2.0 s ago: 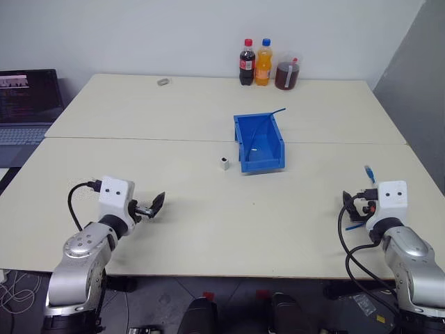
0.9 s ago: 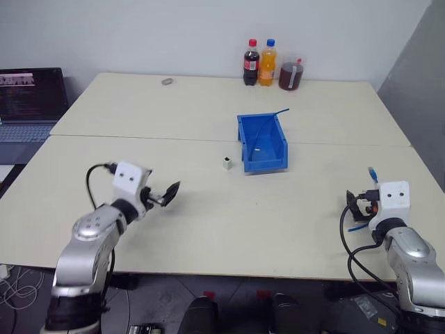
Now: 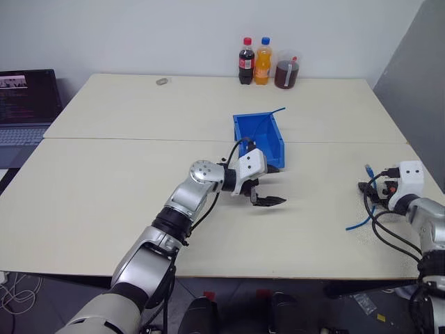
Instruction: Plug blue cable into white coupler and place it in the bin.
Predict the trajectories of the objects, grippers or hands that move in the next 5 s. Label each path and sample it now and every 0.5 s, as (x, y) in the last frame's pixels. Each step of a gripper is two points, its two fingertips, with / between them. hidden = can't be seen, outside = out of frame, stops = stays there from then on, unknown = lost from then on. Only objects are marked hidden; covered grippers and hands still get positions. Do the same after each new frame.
blue network cable: (369, 203) (369, 202) (359, 191) (309, 207) (287, 215) (288, 215) (289, 216) (289, 205) (294, 174) (300, 142) (302, 137)
left gripper: (280, 170)/(286, 200) (277, 167)/(284, 197) (263, 157)/(269, 189) (232, 187)/(237, 218) (222, 197)/(227, 227) (230, 199)/(234, 225) (236, 208)/(238, 222) (242, 207)/(242, 211) (244, 190)/(244, 194) (247, 174)/(246, 177) (249, 172)/(248, 174)
right gripper: (358, 184)/(383, 178) (368, 183)/(372, 181) (327, 173)/(330, 170) (276, 197)/(277, 194) (257, 213)/(256, 200) (265, 213)/(265, 188) (272, 208)/(275, 184) (269, 199)/(274, 180) (259, 184)/(262, 173) (249, 170)/(251, 165) (248, 169)/(249, 166)

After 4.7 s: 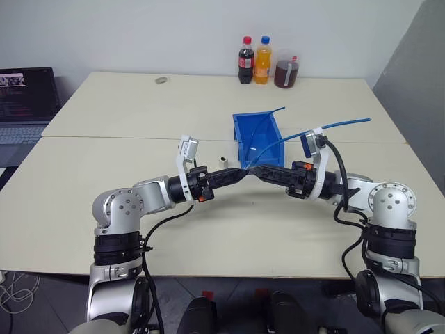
blue network cable: (301, 135) (303, 138) (304, 141) (305, 142) (310, 139) (317, 137) (322, 137) (328, 140) (332, 143) (319, 142) (297, 152)
white coupler: (223, 163) (222, 163) (221, 163) (221, 163) (221, 163) (224, 163) (228, 162) (227, 162) (225, 162) (234, 184) (247, 201)
left gripper: (248, 170)/(248, 173) (249, 172)/(249, 175) (250, 174)/(250, 176) (249, 176)/(249, 178) (226, 172)/(231, 179) (196, 166)/(211, 180) (210, 163)/(226, 181) (221, 159)/(235, 171) (223, 159)/(233, 167) (237, 182)/(241, 191) (251, 201)/(255, 211)
right gripper: (248, 170)/(250, 167) (248, 168)/(249, 165) (248, 167)/(249, 164) (249, 167)/(251, 165) (253, 164)/(255, 162) (260, 161)/(261, 159) (264, 162)/(265, 160) (267, 164)/(269, 161) (269, 165)/(271, 162) (259, 175)/(261, 172) (244, 193)/(246, 188)

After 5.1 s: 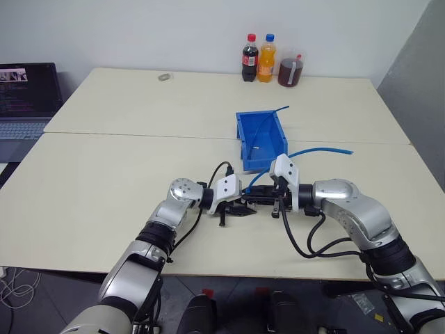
blue network cable: (292, 156) (292, 159) (291, 162) (287, 162) (283, 161) (282, 148) (290, 119) (292, 99) (273, 125) (266, 135) (264, 135)
white coupler: (249, 202) (250, 203) (250, 203) (248, 203) (247, 202) (246, 191) (243, 163) (243, 140) (259, 168) (266, 180) (264, 180)
left gripper: (252, 202)/(257, 212) (252, 202)/(257, 213) (252, 202)/(257, 212) (251, 201)/(255, 212) (250, 201)/(254, 212) (244, 191)/(251, 204) (230, 166)/(243, 185) (216, 145)/(236, 168) (215, 144)/(237, 166) (217, 143)/(239, 165) (224, 162)/(240, 188)
right gripper: (241, 197)/(243, 191) (247, 197)/(249, 191) (246, 199)/(248, 193) (244, 200)/(246, 193) (243, 201)/(243, 195) (242, 189)/(243, 183) (243, 155)/(244, 151) (246, 129)/(248, 125) (247, 129)/(258, 122) (257, 126)/(275, 117) (261, 154)/(281, 143)

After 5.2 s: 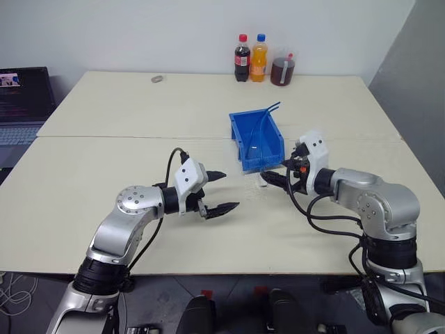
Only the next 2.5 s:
blue network cable: (263, 135) (263, 135) (264, 135) (261, 134) (259, 107) (256, 105)
white coupler: (263, 180) (263, 180) (264, 180) (264, 177) (260, 141) (274, 105)
left gripper: (227, 175)/(240, 203) (227, 179)/(239, 207) (226, 177)/(239, 205) (226, 177)/(240, 204) (226, 165)/(242, 191) (223, 160)/(240, 185)
right gripper: (260, 174)/(280, 162) (257, 184)/(278, 178) (252, 180)/(270, 175) (257, 181)/(268, 176) (254, 144)/(265, 140) (248, 128)/(268, 121)

